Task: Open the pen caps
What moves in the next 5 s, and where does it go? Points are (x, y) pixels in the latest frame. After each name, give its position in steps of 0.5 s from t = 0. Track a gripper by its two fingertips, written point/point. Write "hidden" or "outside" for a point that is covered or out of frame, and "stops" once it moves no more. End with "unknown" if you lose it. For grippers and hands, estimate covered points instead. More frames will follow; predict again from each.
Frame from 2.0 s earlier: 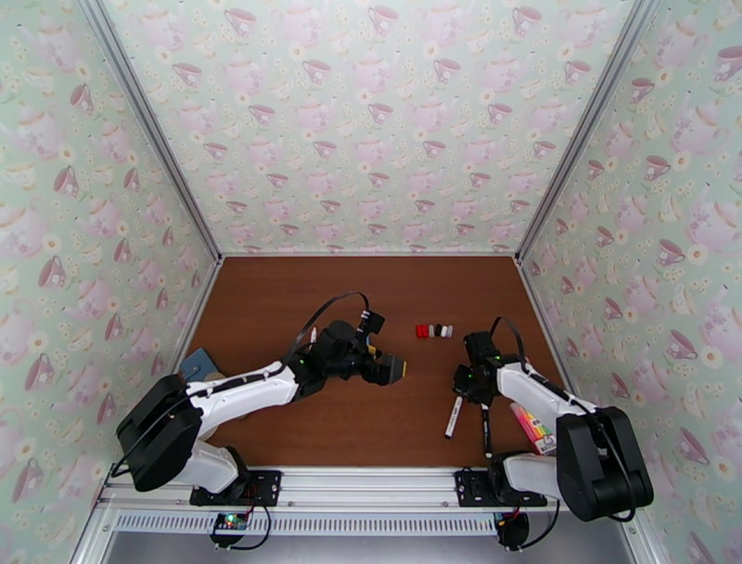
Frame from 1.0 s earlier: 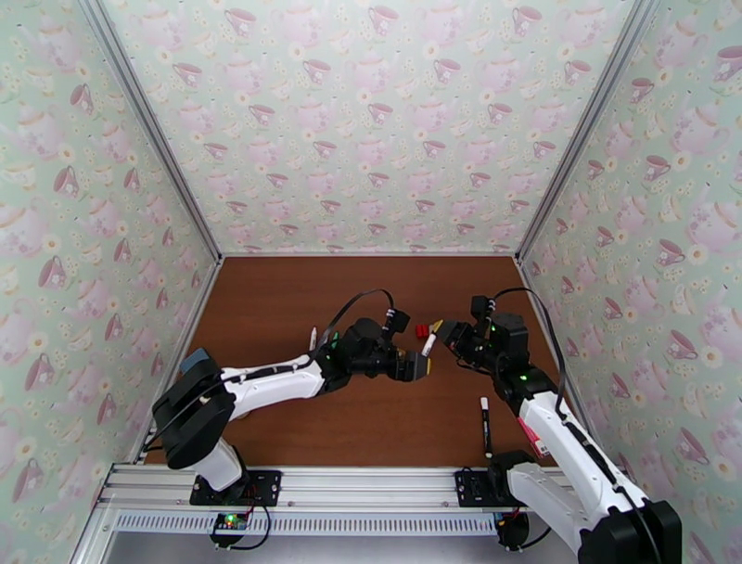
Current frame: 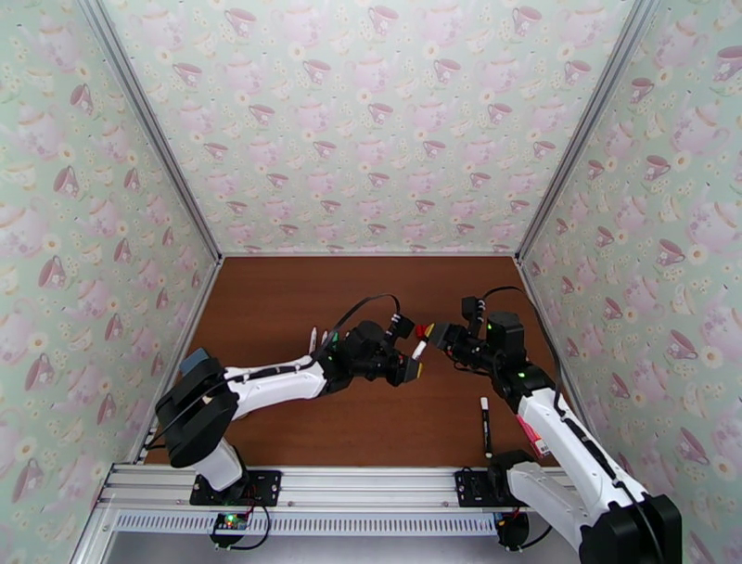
white marker: (416, 355) (415, 356) (416, 359) (416, 357) (413, 360) (413, 362) (395, 359) (383, 356) stops
left gripper: (419, 370)/(412, 364) (417, 373)/(410, 366) (419, 375)/(412, 368) (419, 374)/(412, 367) (416, 375)/(408, 368) (413, 379)/(405, 370) (398, 376)/(390, 370) (386, 374)/(378, 368) stops
right gripper: (427, 332)/(432, 330) (423, 332)/(429, 330) (419, 331)/(425, 328) (417, 332)/(424, 330) (417, 332)/(424, 330) (428, 318)/(434, 316) (443, 311)/(449, 309) (461, 332)/(467, 330) (456, 332)/(462, 330) (453, 332)/(461, 333) (449, 331)/(464, 335)

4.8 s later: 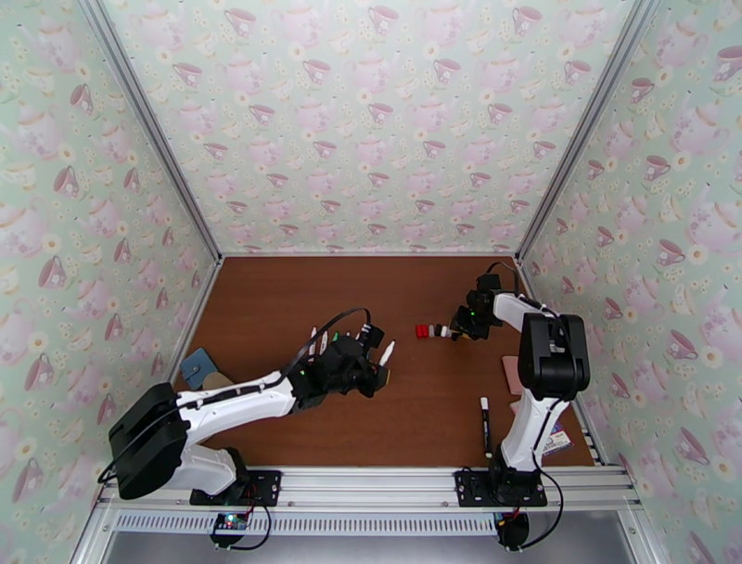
white marker: (384, 360) (385, 359) hidden hidden hidden hidden hidden (369, 355) stops
left gripper: (387, 376)/(379, 370) (391, 373)/(381, 368) (392, 370)/(384, 366) (391, 367)/(383, 364) (387, 363)/(376, 360) (386, 362)/(370, 357) (386, 359)/(367, 352) (390, 362)/(368, 349) (402, 367)/(376, 352) (400, 370)/(372, 354) (398, 369)/(370, 354)
right gripper: (450, 331)/(463, 334) (448, 331)/(467, 337) (434, 342)/(459, 357) (424, 351)/(452, 371) (422, 354)/(450, 374) (425, 355)/(451, 373) (433, 359)/(456, 372) (444, 364)/(464, 375) (460, 383)/(479, 393) (464, 392)/(488, 404) (467, 393)/(489, 406)

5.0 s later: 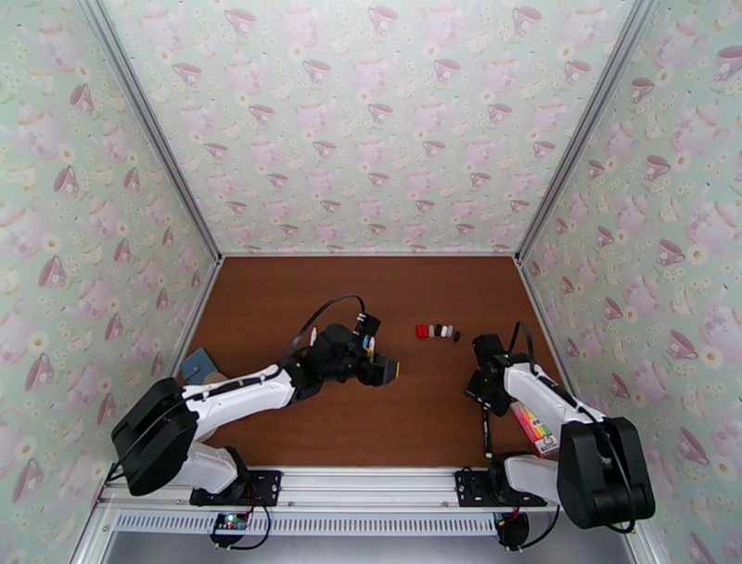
black marker: (487, 429) (474, 424) (460, 415) (455, 412) (441, 392) (421, 365) (411, 359) (405, 358) (400, 359) (398, 362) (395, 366)
white cap: (485, 403) (477, 402) (464, 395) (460, 392) (446, 372) hidden hidden hidden hidden hidden hidden
left gripper: (398, 369)/(370, 354) (397, 367)/(369, 352) (397, 367)/(369, 352) (397, 367)/(369, 352) (394, 366)/(366, 352) (401, 367)/(374, 355) (407, 366)/(384, 356) (410, 364)/(393, 356) (412, 364)/(399, 358) (409, 368)/(398, 362) (406, 373)/(398, 367)
right gripper: (467, 393)/(489, 406) (470, 396)/(478, 399) (459, 391)/(465, 392) (454, 391)/(460, 391) (440, 370)/(446, 370) (423, 339)/(430, 338) (415, 332)/(422, 331) (409, 331)/(416, 330) (405, 332)/(412, 330) (402, 333)/(409, 332) (400, 335)/(407, 334)

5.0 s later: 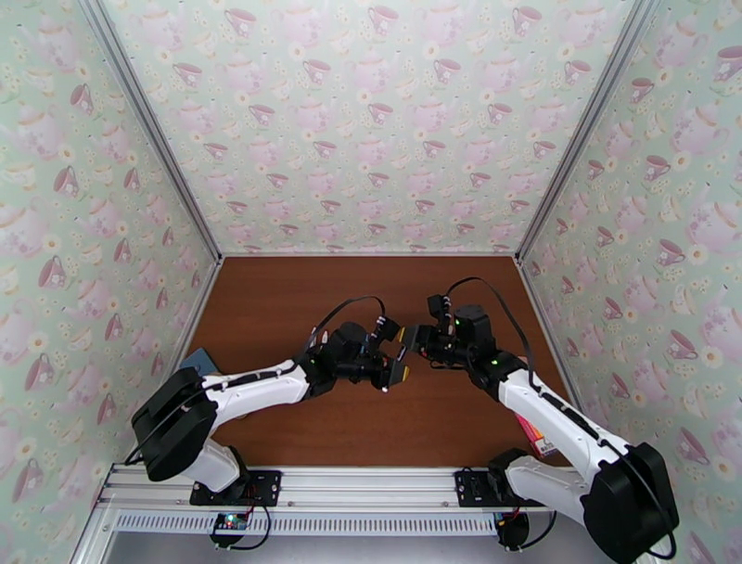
black marker: (395, 366) (395, 366) (395, 366) (393, 366) (387, 369) (380, 359) (376, 353) (377, 356) (380, 360) (384, 359) (390, 360)
white cap: hidden hidden hidden (407, 341) hidden hidden (472, 338) (470, 337) stops
left gripper: (406, 373)/(398, 367) (406, 373)/(398, 367) (405, 373)/(397, 366) (406, 374)/(395, 364) (394, 381)/(385, 372) (386, 373)/(377, 366) (383, 368)/(374, 362) (384, 372)/(375, 366) (386, 375)/(377, 369) (389, 373)/(380, 368) (398, 369)/(388, 364)
right gripper: (400, 335)/(407, 334) (401, 335)/(408, 334) (400, 335)/(408, 333) (399, 332)/(407, 331) (420, 320)/(427, 319) (438, 332)/(444, 331) (458, 339)/(464, 338) (465, 335)/(472, 335) (462, 334)/(469, 335) (459, 332)/(469, 334) (454, 324)/(471, 334)

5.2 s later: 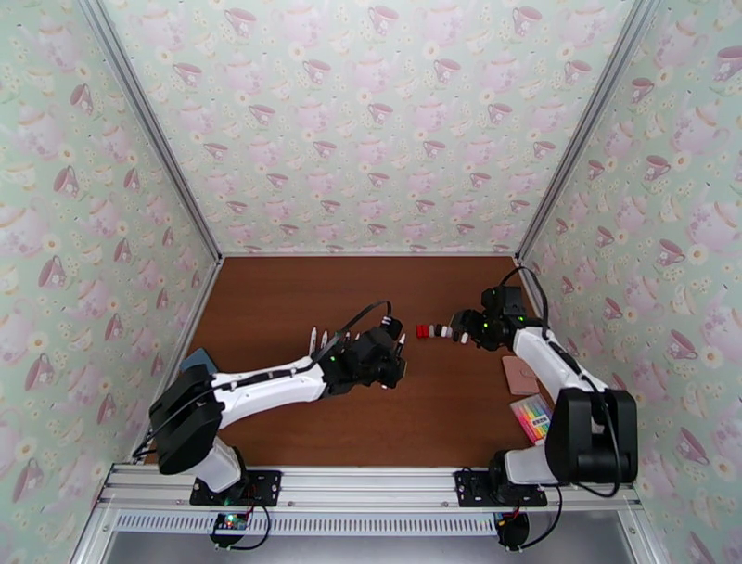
black marker: (394, 361) (392, 358) (390, 354) (387, 353) (384, 353) stops
left gripper: (403, 367)/(393, 362) (403, 364)/(393, 360) (402, 362)/(392, 357) (401, 359)/(389, 355) (399, 357)/(384, 352) (397, 354)/(379, 349) (393, 335)/(373, 327) (326, 330)/(298, 324) (284, 332)/(249, 330) (282, 327)/(241, 327) (280, 324)/(237, 325)
right gripper: (452, 320)/(472, 333) (446, 331)/(469, 349) (441, 343)/(466, 366) (438, 348)/(465, 373) (439, 349)/(466, 375) (439, 350)/(466, 376) (441, 339)/(468, 363) (456, 323)/(482, 349) (470, 325)/(502, 344) (472, 318)/(510, 336) (472, 313)/(513, 329)

